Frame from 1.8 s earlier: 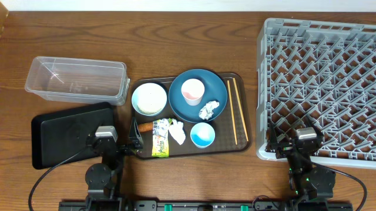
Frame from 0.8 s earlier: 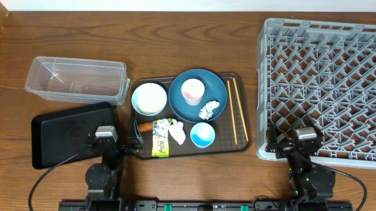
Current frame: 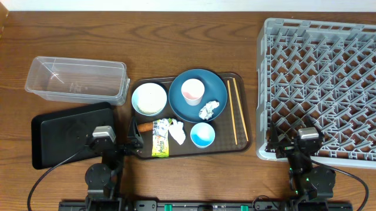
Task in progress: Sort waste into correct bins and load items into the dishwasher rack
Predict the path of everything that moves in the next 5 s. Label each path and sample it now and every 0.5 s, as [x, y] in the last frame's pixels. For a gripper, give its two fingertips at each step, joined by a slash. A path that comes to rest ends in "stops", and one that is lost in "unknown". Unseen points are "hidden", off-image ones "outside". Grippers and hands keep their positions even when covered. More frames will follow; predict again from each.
yellow snack wrapper: [160, 138] [160, 138] [160, 138] [160, 138] [160, 138] [160, 138] [160, 138] [159, 136] [135, 111] [102, 82] [104, 86]
robot's left gripper: [105, 121]/[134, 119] [100, 113]/[130, 108] [97, 89]/[129, 85] [99, 93]/[130, 90] [99, 96]/[130, 91] [133, 107]/[162, 102] [153, 125]/[179, 122] [166, 127]/[167, 127] [125, 82]/[125, 81] [80, 69]/[94, 60] [129, 102]/[146, 94]
robot's right gripper: [272, 122]/[305, 118] [284, 106]/[319, 105] [278, 84]/[313, 81] [273, 90]/[306, 88] [272, 82]/[305, 80] stops

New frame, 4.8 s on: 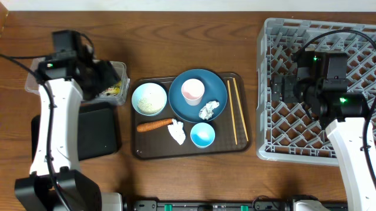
white napkin: [177, 131] [177, 131] [177, 131] [177, 131] [177, 132] hidden hidden hidden [95, 87] stops
pink cup: [193, 92] [193, 92] [193, 92] [193, 92] [193, 92] [193, 92] [193, 92] [193, 92] [193, 92] [192, 91] [190, 80]
robot's left gripper: [104, 87]/[120, 77] [152, 120]/[168, 113] [166, 137]/[184, 131] [170, 138]/[183, 134] [176, 135]/[177, 135] [139, 107]/[140, 106] [92, 87]/[95, 84] [93, 71]/[109, 64] [160, 83]/[178, 82] [183, 91]/[190, 91] [175, 80]/[175, 80]
robot's right gripper: [270, 83]/[302, 80] [270, 82]/[302, 80] [270, 82]/[302, 80] [270, 82]/[302, 80] [270, 82]/[302, 80] [270, 82]/[302, 80] [270, 82]/[302, 79] [270, 83]/[302, 81] [270, 82]/[302, 80] [270, 85]/[302, 82] [274, 72]/[307, 71]

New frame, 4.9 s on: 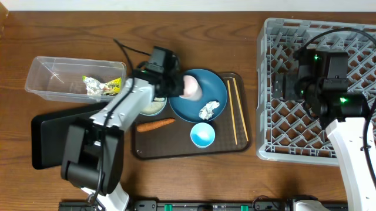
pink cup: [189, 87] [199, 59] [218, 67] [227, 71] [229, 71] [228, 71] [227, 70] [258, 65] [334, 90] [353, 107] [372, 124]
robot's left gripper: [179, 87]/[180, 87] [196, 64]/[196, 64] [211, 74]/[211, 74] [219, 77]/[219, 77] [219, 77]/[219, 77] [219, 78]/[219, 77] [211, 76]/[215, 70] [174, 80]/[183, 74] [125, 76]/[139, 71] [119, 80]/[135, 76] [119, 82]/[134, 78]
robot's right gripper: [273, 78]/[305, 76] [243, 75]/[264, 63] [232, 84]/[239, 64] [228, 86]/[234, 65] [226, 85]/[229, 66] [226, 84]/[229, 68] [226, 80]/[231, 68] [255, 74]/[270, 70] [329, 94]/[348, 103] outside outside

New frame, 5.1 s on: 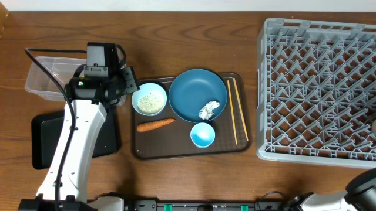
crumpled white paper ball: [209, 110] [209, 110] [209, 110] [209, 110] [209, 110] [209, 110] [209, 110] [210, 108] [193, 83] [109, 56] [107, 87]
robot's left gripper: [119, 82]/[134, 78] [114, 83]/[140, 77] [130, 85]/[154, 80] [170, 92]/[194, 94] [196, 108]/[215, 112] [200, 109]/[215, 113] [202, 113]/[214, 117] [204, 112]/[207, 113] [182, 85]/[182, 85] [105, 66]/[106, 66] [93, 78]/[106, 71]
robot's right gripper: outside outside [350, 74]/[375, 90] [280, 76]/[308, 75] [281, 78]/[311, 78] stops

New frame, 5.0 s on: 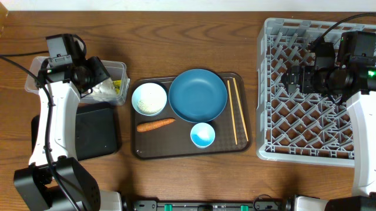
light blue cup: [203, 135] [203, 135] [203, 135] [203, 136] [205, 137] [208, 125] [213, 105] [217, 85] [217, 86] [216, 87] [251, 74]
robot's left gripper: [93, 78]/[106, 71] [150, 94]/[164, 92] [177, 124]/[192, 126] [183, 137]/[197, 140] [196, 134]/[202, 135] [194, 129]/[195, 130] [195, 78]/[196, 78] [207, 89]/[207, 89] [207, 90]/[208, 90] [207, 91]/[208, 89] [171, 110]/[179, 107]
robot's right gripper: [282, 78]/[311, 79] [281, 81]/[311, 81] [281, 85]/[310, 86] [281, 85]/[310, 87] [280, 89]/[309, 90] [280, 92]/[309, 94] [253, 92]/[267, 77] [225, 100]/[231, 74] [216, 104]/[218, 81] [217, 101]/[218, 84] [252, 87]/[268, 80]

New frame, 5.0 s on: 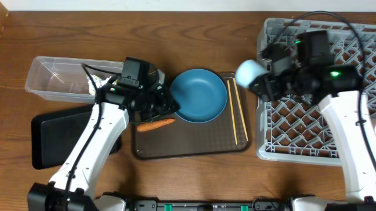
light blue cup: [251, 74] [341, 83] [356, 112] [348, 124] [344, 127] stops
light blue bowl of rice: hidden [149, 99] [149, 99] [149, 99] [149, 99] [149, 99] [149, 100] [148, 104] [145, 108] [131, 112] [109, 117]
robot's left gripper: [171, 110]/[179, 107] [130, 105]/[141, 102] [128, 109]/[139, 106] [128, 109]/[139, 106] [126, 109]/[141, 105] [139, 99]/[153, 98] [152, 108]/[165, 110] [158, 111]/[167, 113] [162, 112]/[162, 112] [157, 102]/[158, 102] [130, 100]/[131, 100]
robot's right gripper: [252, 87]/[268, 80] [335, 89]/[357, 97] [352, 114]/[372, 127] [341, 115]/[370, 134] [326, 89]/[353, 104] [274, 78]/[302, 77] [274, 79]/[303, 78] [275, 79]/[304, 78] stops

